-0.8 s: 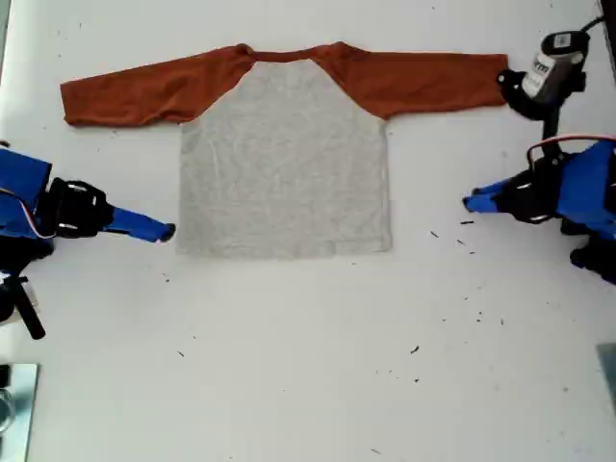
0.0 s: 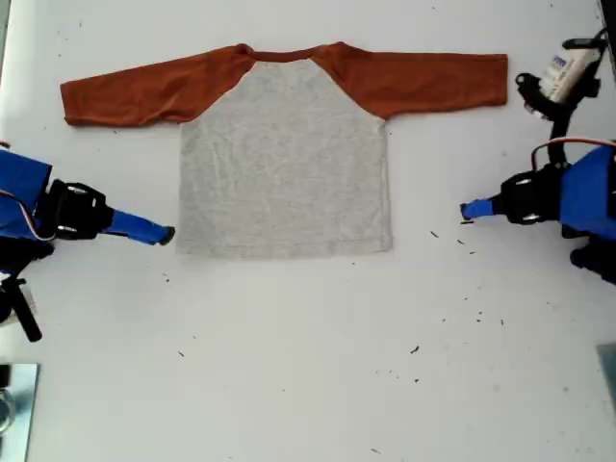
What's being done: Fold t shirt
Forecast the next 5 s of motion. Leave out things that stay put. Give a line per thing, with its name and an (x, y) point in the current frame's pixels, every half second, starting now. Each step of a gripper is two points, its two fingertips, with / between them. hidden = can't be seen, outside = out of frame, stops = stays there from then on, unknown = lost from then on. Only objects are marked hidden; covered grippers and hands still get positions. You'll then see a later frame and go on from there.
gray shirt with rust sleeves: (284, 138) (284, 138) (284, 138) (284, 138) (287, 137) (303, 131) (292, 139) stops
robot's left gripper: (161, 241)/(167, 241) (159, 245)/(162, 246) (160, 236)/(161, 236) (161, 233)/(161, 233) (161, 232)/(161, 232) (162, 231)/(162, 231) (162, 231)/(162, 231) (162, 230)/(162, 230) (163, 223)/(163, 223) (136, 150)/(136, 150) (94, 93)/(122, 63)
robot's right gripper: (476, 212)/(471, 213) (476, 212)/(472, 211) (512, 109)/(498, 109) outside (519, 63)/(480, 70) (517, 52)/(512, 53) (374, 77)/(355, 85) (454, 92)/(440, 95) (490, 178)/(486, 179) (484, 177)/(480, 177) (481, 173)/(477, 174)

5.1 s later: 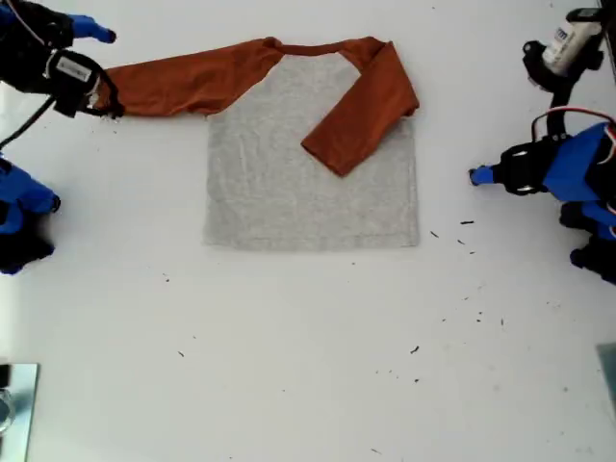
gray shirt with rust sleeves: (291, 140) (291, 140) (299, 145) (308, 149) (316, 153) (316, 153) (316, 153) (318, 156) (326, 187) (326, 218) (322, 176)
robot's left gripper: (85, 90)/(113, 58) (107, 118)/(125, 99) (155, 85)/(156, 84) (278, 86)/(302, 83) (163, 167)/(164, 167) (166, 191)/(181, 188) (198, 228)/(231, 228) (216, 237)/(223, 238) (237, 287)/(238, 288) (237, 266)/(238, 267) (189, 132)/(212, 120)
robot's right gripper: (481, 173)/(477, 174) (479, 175)/(476, 176) (479, 176)/(475, 177) (479, 176)/(475, 177) (479, 176)/(476, 177) (480, 170)/(461, 173) (428, 187)/(395, 195) (413, 211)/(404, 212) (418, 243)/(414, 245) (406, 202)/(403, 204) (484, 102)/(452, 93)

